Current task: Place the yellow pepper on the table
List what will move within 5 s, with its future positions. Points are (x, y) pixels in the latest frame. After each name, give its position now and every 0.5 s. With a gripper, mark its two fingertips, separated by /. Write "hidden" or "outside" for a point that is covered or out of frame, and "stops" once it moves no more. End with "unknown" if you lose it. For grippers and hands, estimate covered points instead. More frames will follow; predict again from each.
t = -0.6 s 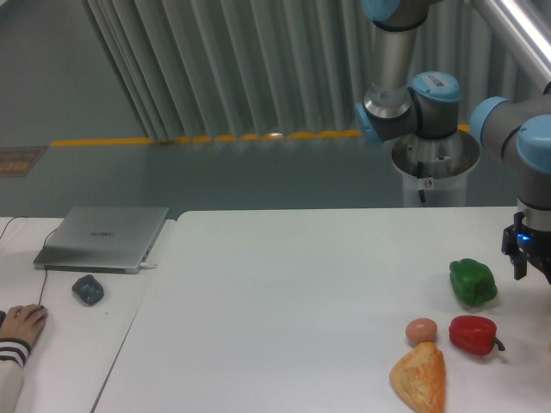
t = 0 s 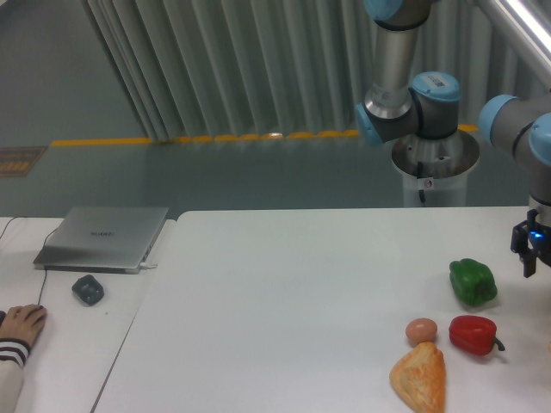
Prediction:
gripper: outside/(531, 273) outside outside outside outside outside outside outside outside outside outside

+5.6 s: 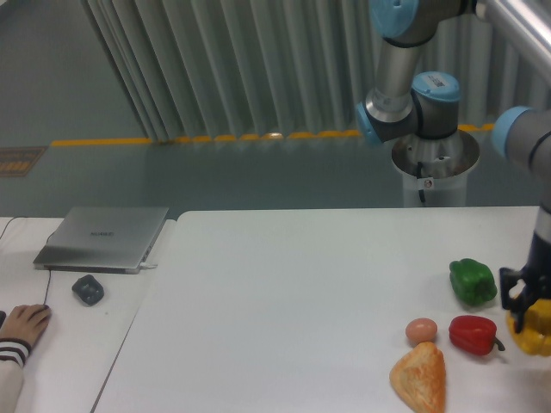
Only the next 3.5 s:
yellow bell pepper: (532, 328) (508, 354) (498, 369) (498, 374) (501, 378) stops
gripper: outside/(529, 329) (520, 360)/(496, 355) (515, 374)/(490, 369) (514, 378)/(487, 373) (526, 379)/(485, 372) (535, 376)/(477, 365) outside/(508, 341) outside

